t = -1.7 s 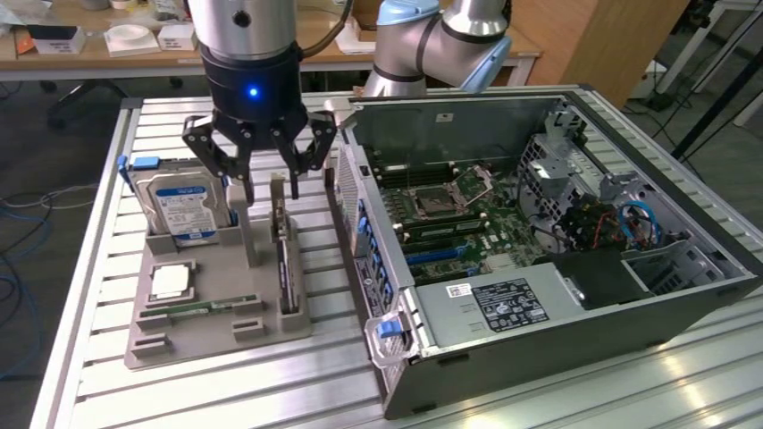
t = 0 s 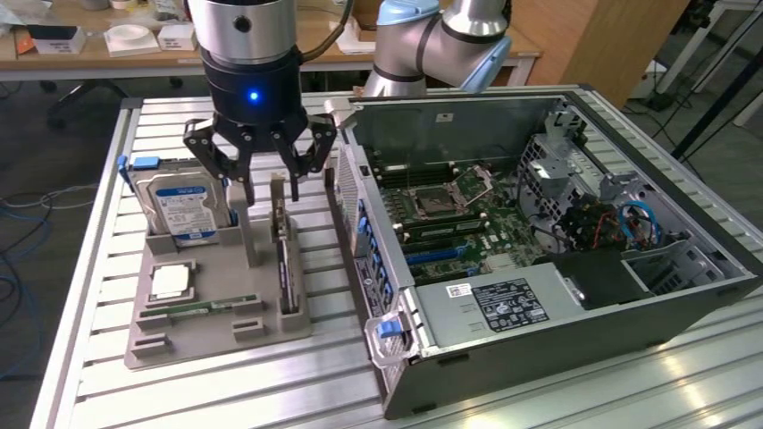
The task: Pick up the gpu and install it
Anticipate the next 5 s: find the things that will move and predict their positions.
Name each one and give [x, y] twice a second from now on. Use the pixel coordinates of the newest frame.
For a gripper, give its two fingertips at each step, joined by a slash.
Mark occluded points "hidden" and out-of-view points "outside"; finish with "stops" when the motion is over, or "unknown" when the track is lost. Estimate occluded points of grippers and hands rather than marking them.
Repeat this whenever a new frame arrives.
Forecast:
gripper: [293, 199]/[254, 202] [293, 201]/[254, 204] [293, 204]/[254, 207] [294, 208]/[255, 211] [294, 213]/[256, 216] [295, 217]/[256, 220] [295, 221]/[257, 224] stops

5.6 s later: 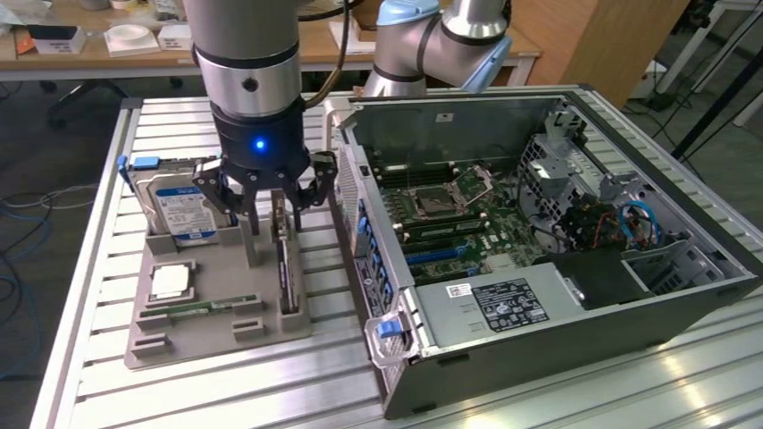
gripper: [296, 228]/[258, 232] [296, 230]/[259, 234] [296, 234]/[259, 238] [297, 238]/[260, 242] [298, 242]/[261, 246] [299, 246]/[262, 250] [299, 250]/[263, 253] [299, 254]/[264, 257] [299, 257]/[265, 261] stops

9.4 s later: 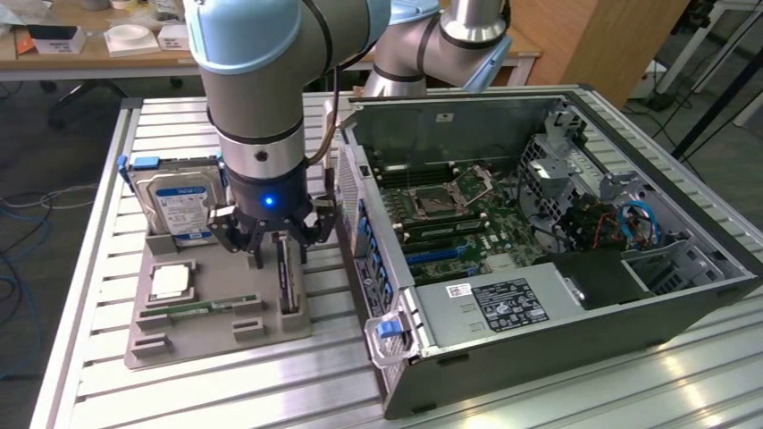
gripper: [302, 260]/[263, 265] [302, 260]/[263, 265] [300, 261]/[265, 265] [297, 262]/[269, 265] [294, 263]/[272, 265] [295, 262]/[274, 265] stops

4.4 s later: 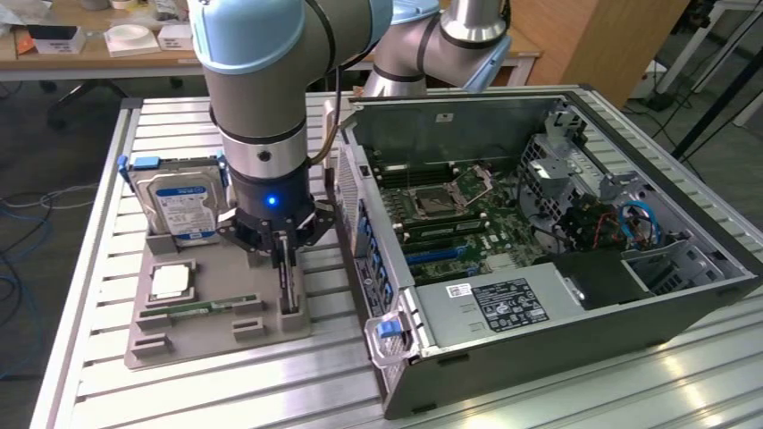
gripper: [292, 263]/[278, 264] [291, 263]/[278, 264] [291, 263]/[278, 264] [291, 263]/[278, 264] [291, 261]/[278, 262] [291, 258]/[278, 260] [290, 255]/[277, 256] [290, 251]/[277, 253] [290, 248]/[276, 249] stops

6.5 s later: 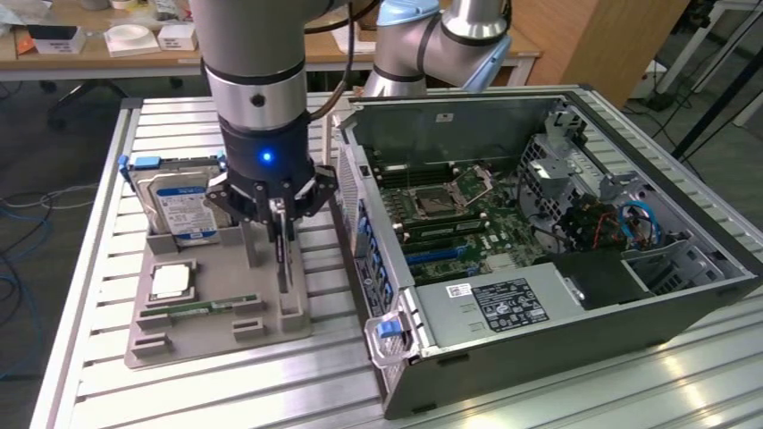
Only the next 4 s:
slim graphics card: [281, 236] [281, 231] [280, 226] [279, 222] [278, 218] stops
gripper: [289, 239]/[275, 240] [288, 232]/[274, 234] [288, 226]/[273, 227] [287, 221]/[273, 222] [287, 217]/[272, 218] [286, 212]/[272, 213] stops

